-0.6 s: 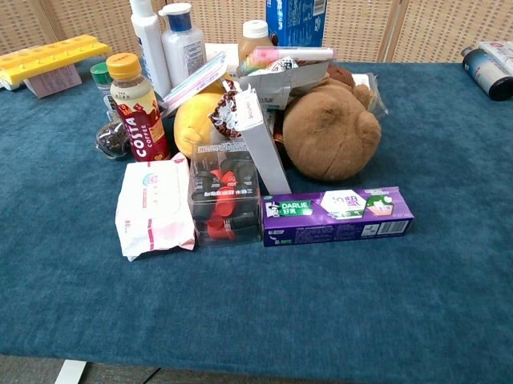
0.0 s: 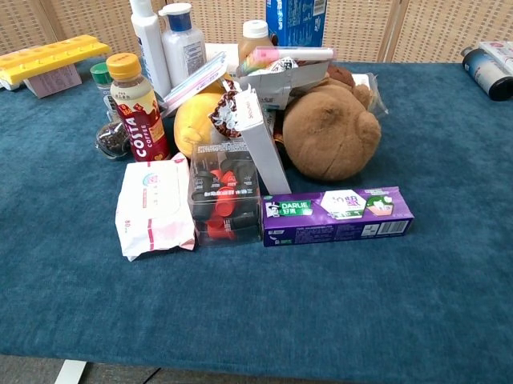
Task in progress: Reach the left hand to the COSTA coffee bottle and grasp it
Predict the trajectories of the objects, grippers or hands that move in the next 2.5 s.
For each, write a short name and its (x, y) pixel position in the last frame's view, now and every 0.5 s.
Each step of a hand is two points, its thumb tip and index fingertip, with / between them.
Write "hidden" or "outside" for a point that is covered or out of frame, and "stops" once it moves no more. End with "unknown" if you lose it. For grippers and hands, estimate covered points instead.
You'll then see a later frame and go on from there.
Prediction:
COSTA coffee bottle with yellow cap: (139, 112) (139, 112) (139, 112) (136, 108) (117, 76) (99, 11)
left five-fingered robot hand: outside (75, 122)/(63, 33) (127, 123)/(115, 47) (155, 115)/(144, 61) (151, 86)/(131, 56) outside

